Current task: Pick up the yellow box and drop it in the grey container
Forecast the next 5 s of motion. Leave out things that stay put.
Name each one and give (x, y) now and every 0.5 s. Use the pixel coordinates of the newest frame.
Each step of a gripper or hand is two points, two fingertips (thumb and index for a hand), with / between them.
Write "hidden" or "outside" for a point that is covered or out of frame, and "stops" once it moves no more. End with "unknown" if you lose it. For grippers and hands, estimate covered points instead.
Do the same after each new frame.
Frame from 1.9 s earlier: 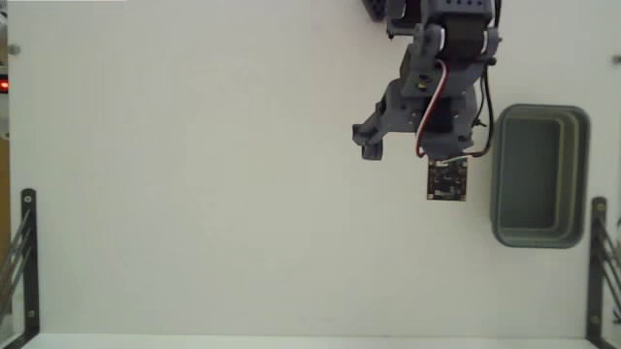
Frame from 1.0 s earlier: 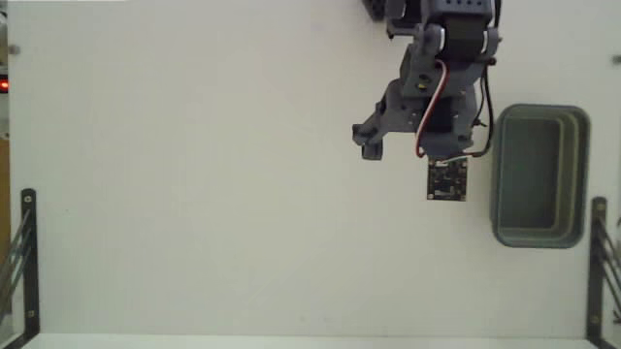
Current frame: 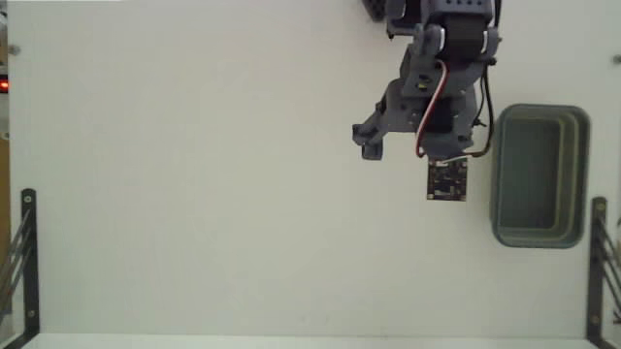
yellow box: hidden hidden hidden hidden hidden hidden hidden hidden (223, 109) (229, 137) (230, 142)
human hand: outside outside outside outside outside outside outside outside (245, 108)/(221, 86) (227, 102)/(207, 77) outside

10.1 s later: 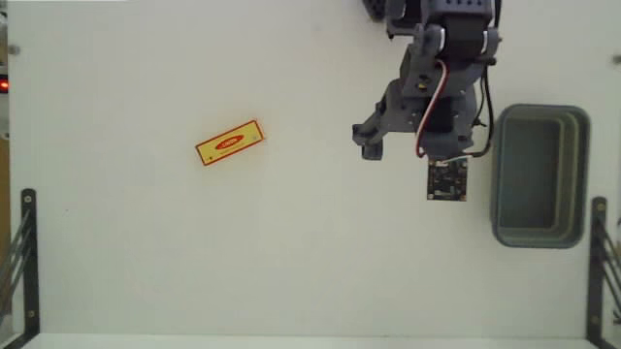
gripper: (424, 149)/(423, 69) (424, 149)/(423, 69) (424, 149)/(423, 69) (423, 149)/(422, 69) (397, 146)/(410, 69) (365, 138)/(394, 66) (336, 124)/(380, 61) (321, 115)/(372, 57) (315, 110)/(369, 55) (311, 107)/(367, 53) (309, 105)/(366, 52)

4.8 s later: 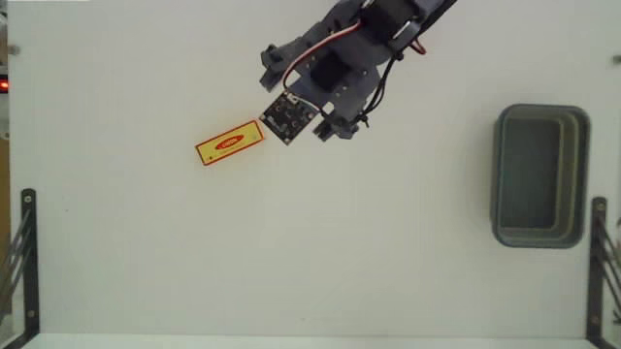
gripper: (309, 105)/(366, 52) (305, 102)/(364, 51) (304, 101)/(363, 51) (289, 118)/(349, 66) (272, 136)/(333, 84) (259, 150)/(321, 97) (249, 160)/(310, 108) (249, 161)/(310, 108) (249, 161)/(310, 108) (248, 160)/(310, 108) (243, 154)/(306, 104)

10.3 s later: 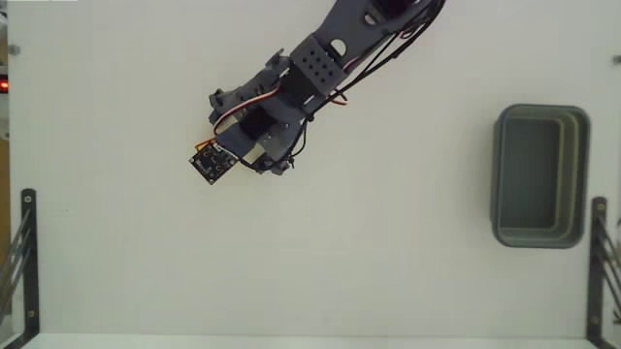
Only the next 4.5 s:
gripper: (244, 153)/(297, 112) (243, 153)/(295, 114) (243, 153)/(292, 116) (243, 154)/(289, 118) (243, 154)/(286, 121) (242, 154)/(283, 123) (242, 155)/(280, 126) (242, 155)/(277, 128) (242, 155)/(274, 130) (241, 155)/(271, 133)

